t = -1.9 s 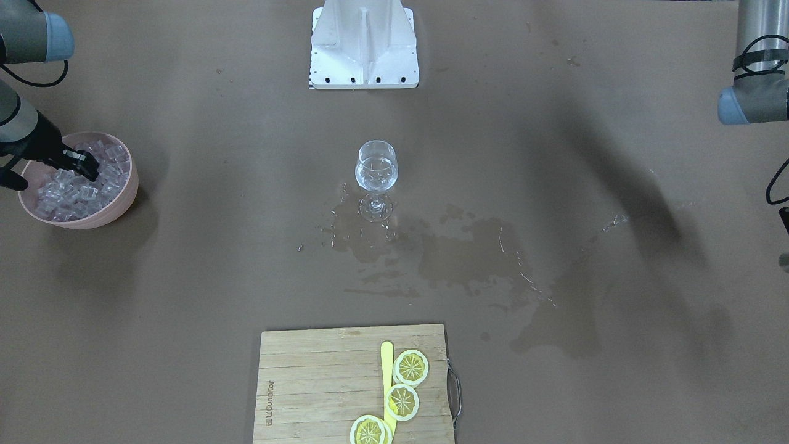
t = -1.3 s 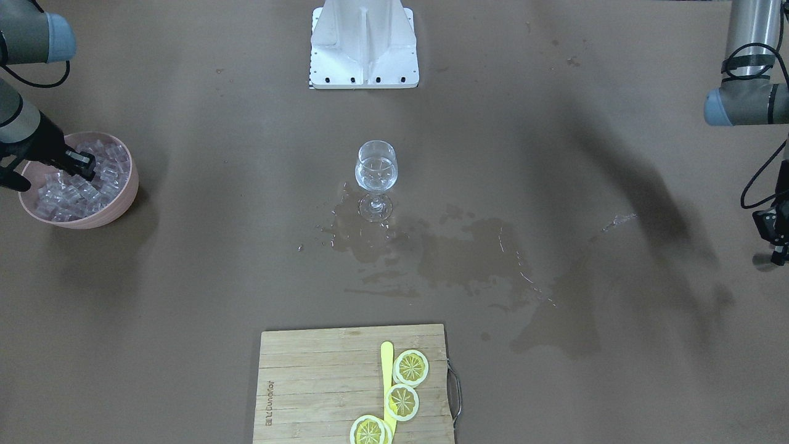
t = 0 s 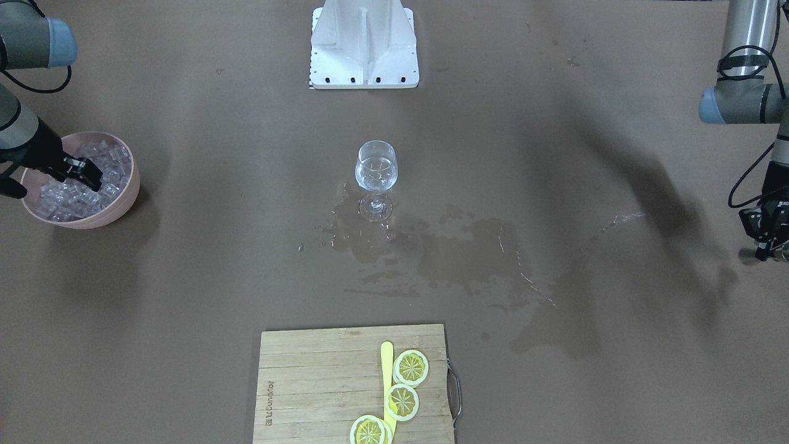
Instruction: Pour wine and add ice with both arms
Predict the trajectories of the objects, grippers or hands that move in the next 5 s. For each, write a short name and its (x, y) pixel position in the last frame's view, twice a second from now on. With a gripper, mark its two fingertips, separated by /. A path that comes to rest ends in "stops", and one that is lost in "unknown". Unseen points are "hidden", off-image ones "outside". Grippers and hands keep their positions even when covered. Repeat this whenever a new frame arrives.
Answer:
clear ice cube: (80, 190) (79, 190) (78, 189) (78, 189) (85, 192) (113, 194) (173, 194) (231, 192) (275, 172) (319, 152) (340, 148)
steel jigger: (784, 250) (776, 250) (768, 250) (760, 249) (757, 251) (749, 258) (736, 276) (725, 291) stops
robot's left gripper: (773, 260)/(762, 260) (761, 259)/(749, 259) (759, 258)/(748, 258) (749, 258)/(738, 257) (746, 259)/(735, 258) (745, 260)/(734, 259) (747, 261)/(731, 259) (756, 259)/(723, 256) (761, 257)/(714, 251) (743, 254)/(698, 244) (754, 258)/(709, 248)
robot's right gripper: (98, 188)/(66, 180) (94, 191)/(72, 185) (95, 192)/(74, 187) (91, 188)/(70, 183) (92, 187)/(71, 183) (106, 197)/(83, 197) (143, 199)/(117, 201) (249, 196)/(222, 201) (307, 169)/(281, 176) (336, 152)/(310, 160) (364, 138)/(339, 146)

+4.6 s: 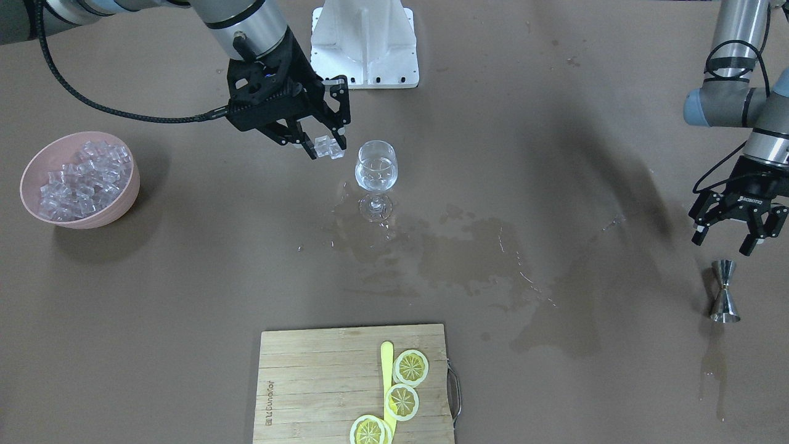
clear ice cube: (328, 148) (343, 148) (359, 147) (373, 148) (375, 161) (376, 169) stops
robot's left gripper: (743, 254)/(698, 244) (757, 260)/(711, 251) (770, 274)/(724, 265) (785, 268)/(738, 260) (783, 261)/(737, 254) (783, 253)/(738, 248) outside/(748, 242) outside/(757, 230) outside/(751, 199) outside/(756, 186) outside/(762, 184)
robot's right gripper: (342, 149)/(317, 157) (367, 138)/(343, 146) (380, 143)/(355, 151) (387, 148)/(363, 155) (391, 150)/(365, 158) (395, 148)/(352, 161) (331, 178)/(283, 190) (216, 178)/(161, 190) (85, 193)/(22, 204) outside outside

